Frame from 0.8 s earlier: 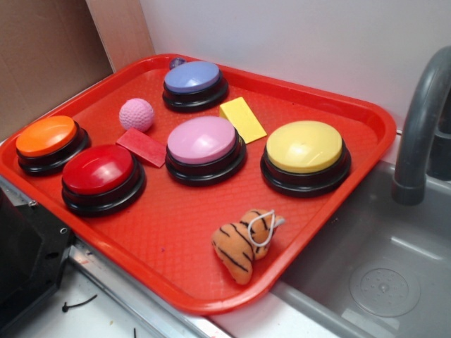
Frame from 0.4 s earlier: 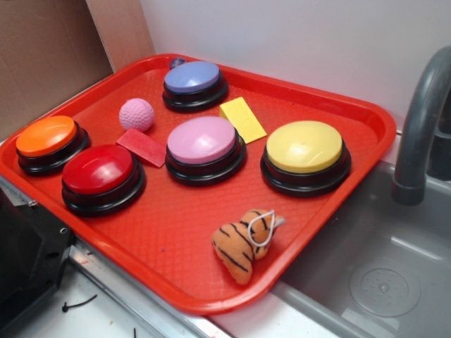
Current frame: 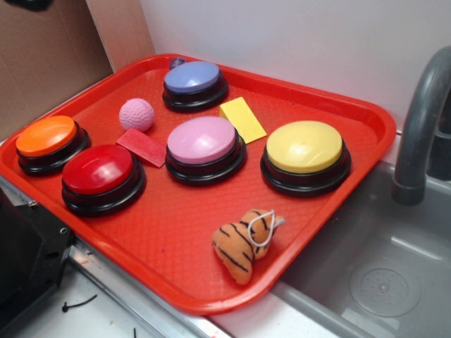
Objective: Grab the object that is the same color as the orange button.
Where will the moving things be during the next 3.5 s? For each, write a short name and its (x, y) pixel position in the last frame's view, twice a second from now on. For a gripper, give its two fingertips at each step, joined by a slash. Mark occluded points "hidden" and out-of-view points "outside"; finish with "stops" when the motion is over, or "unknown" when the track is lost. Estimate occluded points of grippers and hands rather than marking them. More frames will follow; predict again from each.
orange striped plush tiger: (244, 244) (244, 244) (244, 244) (244, 244) (242, 241) (243, 236) (249, 227) (211, 173)
robot's right gripper: outside/(48, 8) (102, 48)/(144, 60) (175, 113)/(222, 121) (214, 185)/(260, 210) (222, 230)/(268, 268) (233, 227)/(271, 252) (243, 222)/(271, 242) (205, 148)/(225, 169)

